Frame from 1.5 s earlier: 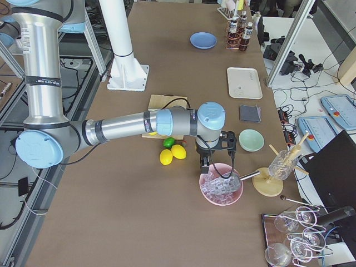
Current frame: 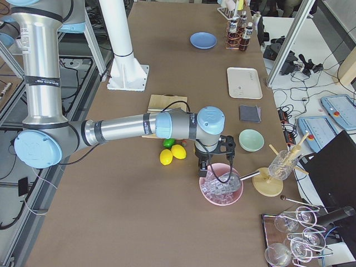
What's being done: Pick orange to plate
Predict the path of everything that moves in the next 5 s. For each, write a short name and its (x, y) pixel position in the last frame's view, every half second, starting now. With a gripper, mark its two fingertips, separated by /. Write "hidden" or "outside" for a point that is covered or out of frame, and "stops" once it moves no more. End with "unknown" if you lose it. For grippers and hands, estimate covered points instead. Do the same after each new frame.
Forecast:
robot's left gripper: outside outside outside outside outside outside outside outside outside (212, 1)/(211, 5) (209, 17)/(208, 20)
robot's right gripper: (201, 154)/(201, 173) (201, 154)/(201, 173) (202, 154)/(201, 173) (202, 154)/(202, 173) (202, 153)/(202, 173) (202, 153)/(202, 173) (202, 153)/(202, 173) (202, 153)/(202, 172) (205, 149)/(206, 168) (213, 136)/(213, 153) (215, 126)/(214, 142)

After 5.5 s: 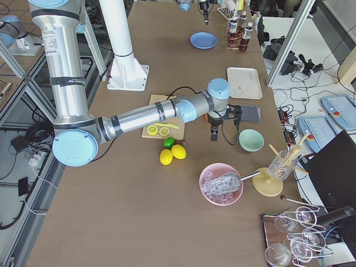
blue plate: (203, 40) (203, 41) (202, 41) (202, 42) (206, 33) (208, 43) (200, 61) (196, 72) (195, 79) stops
robot's left gripper: (204, 29)/(203, 32) (202, 32)/(202, 35) (201, 37)/(201, 38) (201, 35)/(201, 35) (206, 26)/(206, 26) (206, 37)/(206, 37) (198, 55)/(198, 55) (192, 67)/(192, 68) (190, 71)/(191, 72) stops
robot's right gripper: (214, 121)/(213, 136) (214, 118)/(213, 133) (215, 116)/(214, 131) (215, 116)/(213, 131) (214, 117)/(213, 132) (214, 112)/(213, 125) (213, 102)/(212, 114) (214, 102)/(214, 114) (214, 106)/(213, 117) (210, 107)/(210, 118) (210, 110)/(210, 120)

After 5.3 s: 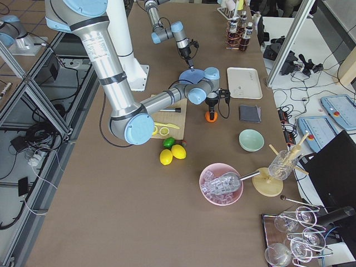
orange: (211, 116) (212, 109) (214, 102) (206, 85) (198, 82) (191, 79) stops
robot's left gripper: (189, 68)/(192, 72) (195, 63)/(197, 67) (205, 45)/(204, 51) (208, 27)/(206, 34) (204, 21)/(204, 28) (204, 17)/(204, 24) (204, 16)/(204, 22) (205, 12)/(204, 18) outside outside outside
robot's right gripper: (211, 109)/(212, 119) (213, 105)/(214, 114) (213, 91)/(214, 99) (204, 74)/(204, 81) (194, 72)/(195, 79) (192, 75)/(192, 82) (194, 75)/(194, 83) (203, 66)/(203, 76) (216, 74)/(217, 85) (219, 116)/(222, 130) (205, 153)/(207, 172)

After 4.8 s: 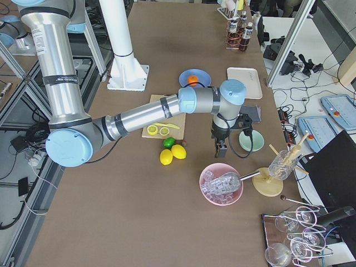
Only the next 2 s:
robot's right gripper: (214, 138)/(217, 156) (197, 165)/(198, 185) (192, 170)/(192, 191) stops

